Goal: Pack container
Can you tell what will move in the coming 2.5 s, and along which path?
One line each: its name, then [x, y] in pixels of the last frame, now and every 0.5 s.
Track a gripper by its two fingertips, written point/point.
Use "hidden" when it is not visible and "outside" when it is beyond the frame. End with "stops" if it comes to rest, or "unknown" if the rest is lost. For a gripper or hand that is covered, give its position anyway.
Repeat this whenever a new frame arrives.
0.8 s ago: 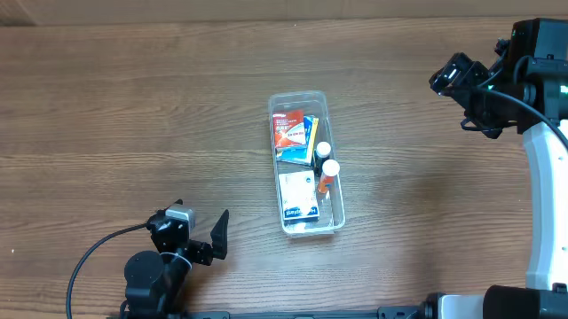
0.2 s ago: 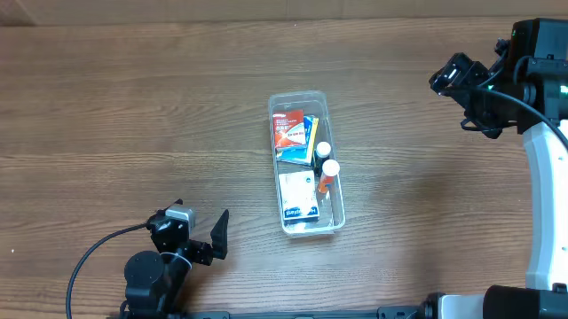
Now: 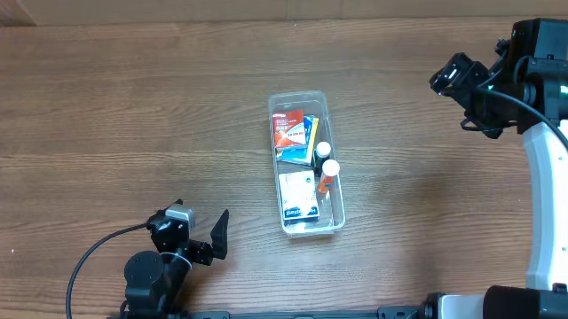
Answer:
robot's right gripper: [433, 83]/[473, 111] [416, 105]/[471, 106] [412, 192]/[460, 193] [407, 195]/[453, 195] stops

